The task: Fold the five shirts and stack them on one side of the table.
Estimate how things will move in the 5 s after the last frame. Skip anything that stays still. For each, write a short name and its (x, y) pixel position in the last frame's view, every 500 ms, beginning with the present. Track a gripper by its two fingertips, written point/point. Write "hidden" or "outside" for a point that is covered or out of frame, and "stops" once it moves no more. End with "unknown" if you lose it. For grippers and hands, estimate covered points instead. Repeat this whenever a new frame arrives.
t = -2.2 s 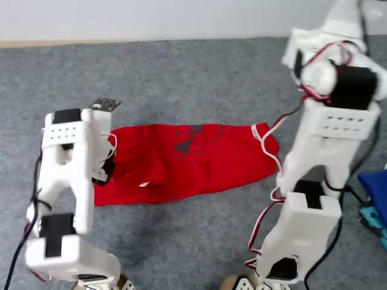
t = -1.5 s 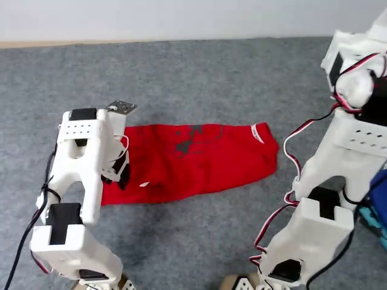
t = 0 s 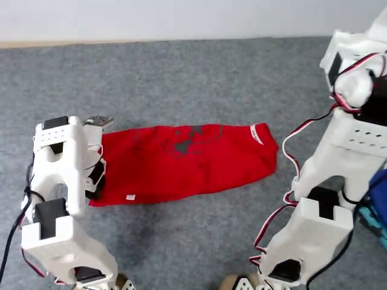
left gripper: (96, 199)/(91, 199) (99, 194)/(94, 193) (97, 166)/(92, 166) (105, 150)/(100, 150) (110, 138)/(105, 138) (113, 129)/(108, 129) (112, 138)/(107, 137) (106, 150)/(101, 150) (102, 148)/(95, 148) (104, 155)/(90, 155) (106, 163)/(85, 161)
right gripper: (352, 72)/(359, 74) (343, 71)/(351, 73) (343, 71)/(351, 73) (345, 71)/(352, 73) (347, 72)/(355, 74) (349, 73)/(356, 75) (349, 73)/(356, 75) (349, 73)/(356, 75) (351, 74)/(358, 75) (356, 75)/(363, 77) (361, 76)/(368, 78)

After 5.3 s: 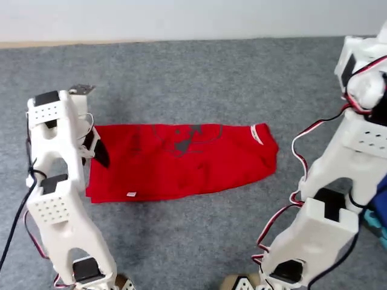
red shirt: (178, 160) (179, 159) (180, 158) (190, 158) (206, 158) (219, 158) (223, 158) (226, 157) (228, 157) stops
left gripper: (107, 167)/(82, 165) (107, 164)/(90, 163) (108, 162)/(99, 161) (132, 155)/(127, 154) (173, 144)/(168, 143) (209, 140)/(204, 137) (227, 144)/(223, 140) (240, 148)/(236, 144) (253, 153)/(248, 149) (258, 151)/(249, 142) (233, 139)/(225, 132)
right gripper: (364, 76)/(371, 79) (368, 78)/(376, 80) (373, 79)/(380, 82) outside outside outside outside outside outside outside outside

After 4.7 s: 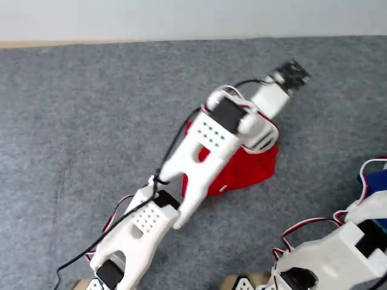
left gripper: (258, 148)/(246, 136) (216, 132)/(212, 129) (228, 167)/(224, 163) (252, 179)/(249, 175) (242, 162)/(238, 158) (216, 149)/(212, 146) (247, 175)/(243, 171) (257, 179)/(254, 175) (235, 160)/(231, 156) (256, 183)/(252, 179) (263, 177)/(259, 173)

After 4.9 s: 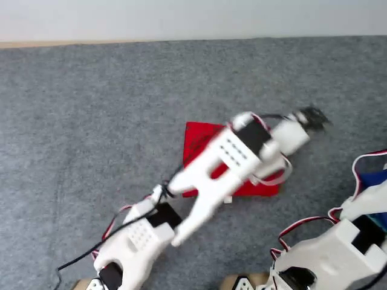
left gripper: (263, 175)/(259, 171) (261, 184)/(257, 180) (257, 187)/(253, 183) (248, 169)/(245, 164) (195, 128)/(190, 125) (121, 103)/(115, 103) (80, 111)/(74, 112) (107, 119)/(102, 118) (126, 122)/(120, 121) (145, 120)/(140, 119) (154, 125)/(149, 123)
right gripper: outside outside outside outside outside (344, 115)/(350, 117) (277, 117)/(282, 116) (287, 133)/(291, 133) (269, 129)/(274, 129) (281, 133)/(286, 133) (276, 124)/(286, 123)

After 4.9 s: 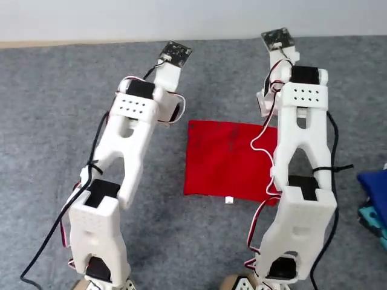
red shirt: (235, 161) (235, 161) (235, 161) (233, 161) (230, 160) (230, 146) (228, 138) stops
left gripper: (166, 125)/(161, 123) (106, 123)/(100, 123) (79, 130)/(73, 132) (63, 135)/(57, 137) (62, 135)/(57, 137) (62, 135)/(57, 137) (64, 141)/(59, 143) stops
right gripper: (279, 121)/(285, 120) (261, 137)/(289, 136) (261, 145)/(294, 151) (255, 156)/(280, 159) (254, 155)/(271, 157) (261, 131)/(272, 129) (258, 112)/(270, 108) (251, 105)/(276, 105) (247, 113)/(276, 118) (240, 128)/(273, 140) (229, 142)/(267, 162)

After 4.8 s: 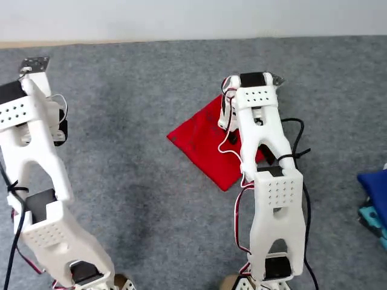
red shirt: (227, 137) (227, 137) (227, 136) (227, 136) (226, 135) (268, 130) (342, 124) (383, 166) (386, 192) stops
right gripper: (233, 143)/(271, 163) (223, 140)/(260, 160) (226, 139)/(253, 154) (229, 138)/(247, 148) (232, 137)/(240, 141) (277, 126)/(284, 129) (356, 123)/(362, 127) outside outside outside outside

